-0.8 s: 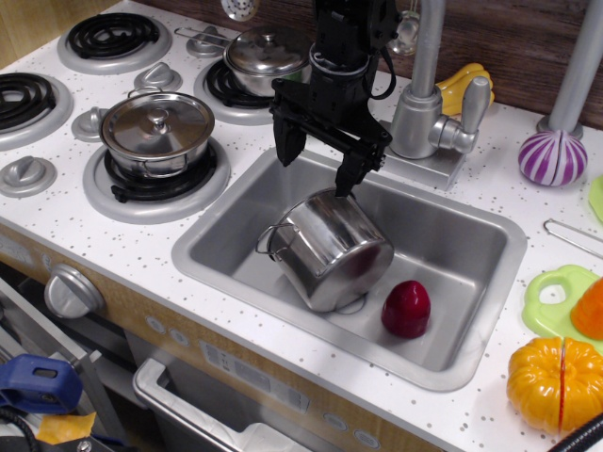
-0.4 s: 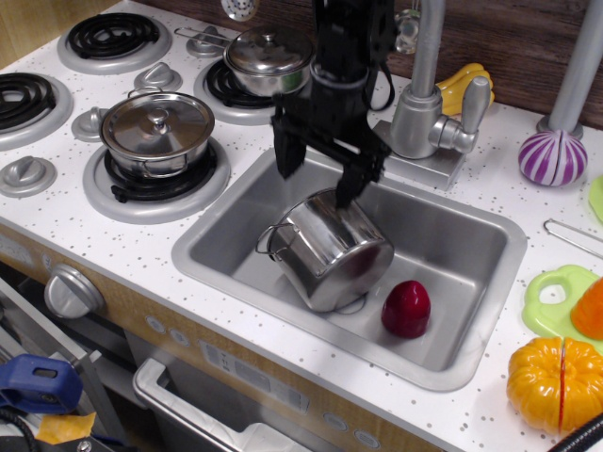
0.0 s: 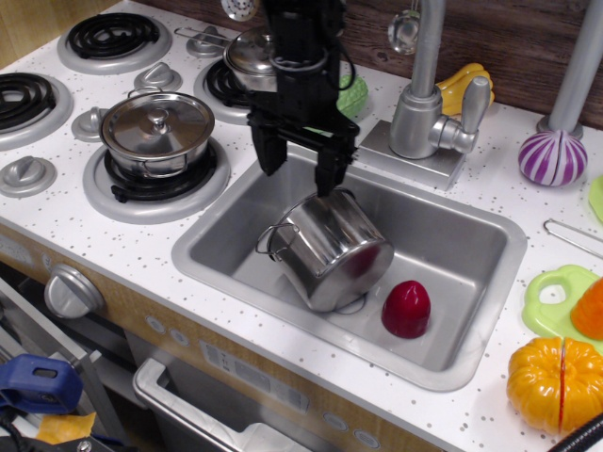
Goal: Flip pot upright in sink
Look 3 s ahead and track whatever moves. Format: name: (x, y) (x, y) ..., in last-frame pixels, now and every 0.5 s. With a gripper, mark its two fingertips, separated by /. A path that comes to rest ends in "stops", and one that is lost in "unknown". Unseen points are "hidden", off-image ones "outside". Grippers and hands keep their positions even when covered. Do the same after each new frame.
steel pot: (330, 250) (330, 251) (330, 252) (330, 257) (343, 265) (318, 250) (303, 241)
black robot gripper: (269, 174)/(323, 196) (278, 194)/(331, 207) (287, 213)/(338, 218) (296, 227)/(345, 230) (320, 234)/(358, 244) (314, 234)/(334, 241) (310, 234)/(320, 239)

